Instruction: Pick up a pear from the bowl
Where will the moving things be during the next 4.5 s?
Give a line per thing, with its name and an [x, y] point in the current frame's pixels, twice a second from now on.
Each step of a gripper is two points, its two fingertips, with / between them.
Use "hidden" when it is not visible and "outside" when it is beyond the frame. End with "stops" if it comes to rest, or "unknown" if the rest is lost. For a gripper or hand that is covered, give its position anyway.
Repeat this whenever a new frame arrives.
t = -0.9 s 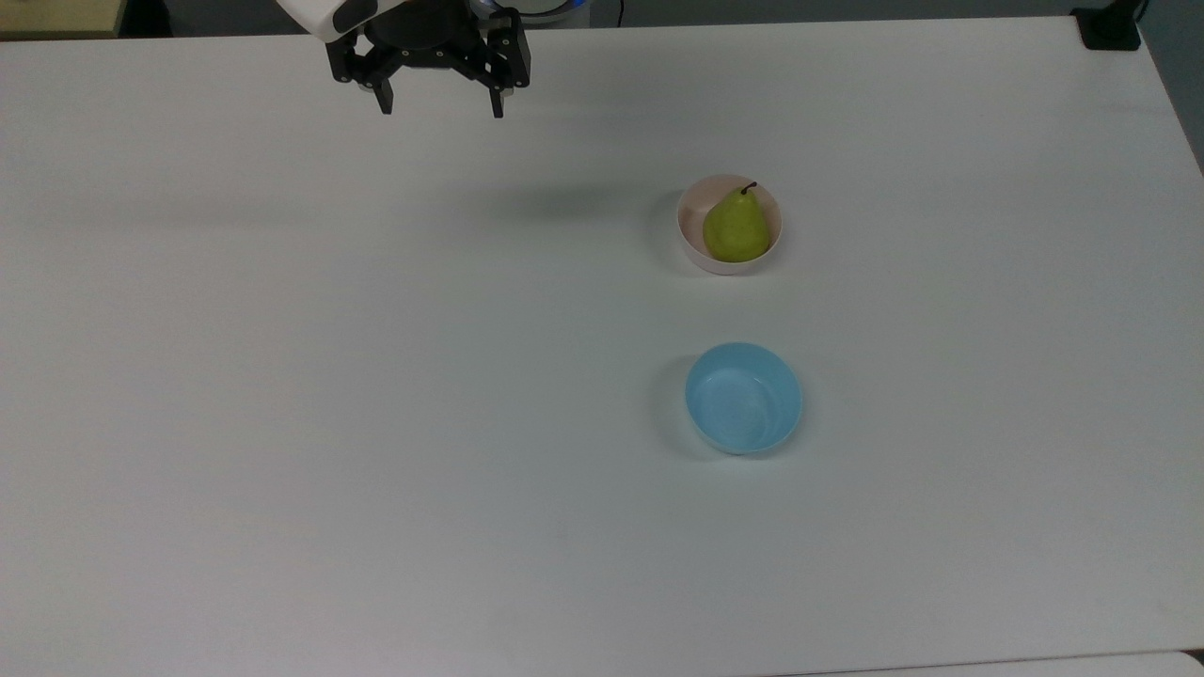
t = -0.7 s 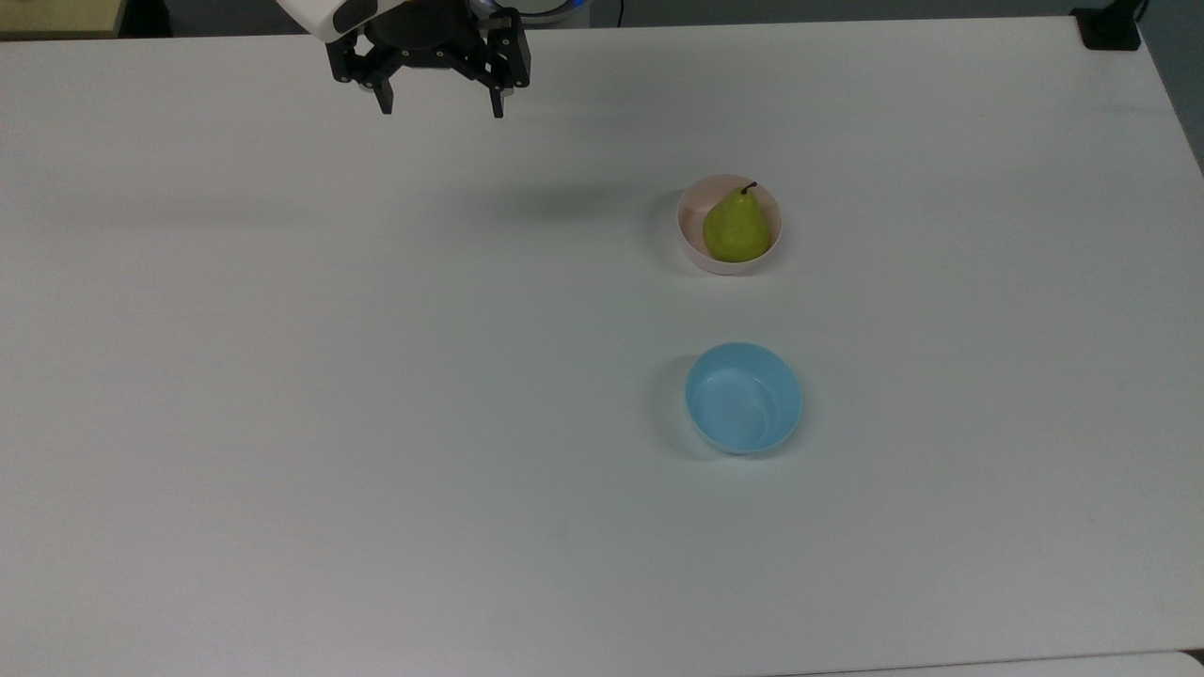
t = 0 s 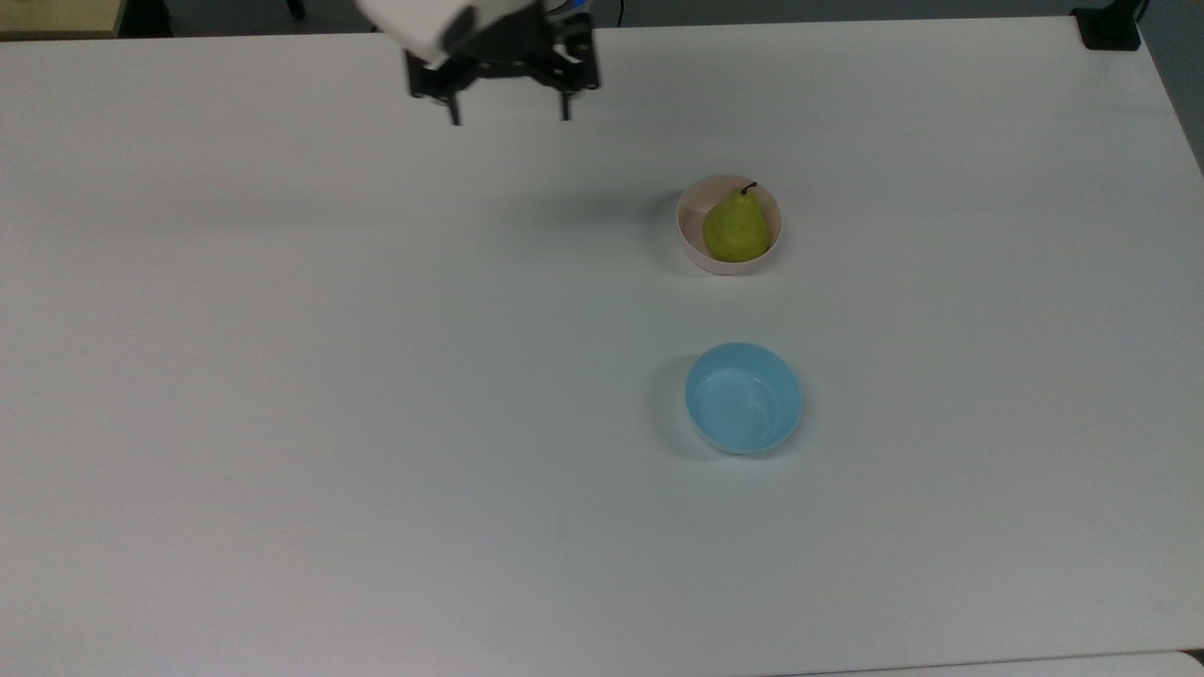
green pear: [737, 226] [737, 226] [737, 226] [737, 226] [739, 227] [691, 198] [564, 260] [507, 309] [506, 319] [506, 320]
gripper: [463, 116]/[562, 111] [651, 146]/[733, 122] [687, 197]/[755, 170] [704, 240]/[766, 216] [714, 239]/[758, 223] [680, 195]/[732, 180] [491, 241]/[550, 236] [482, 314]/[534, 310] [453, 307]/[540, 302] [406, 129]/[507, 131]

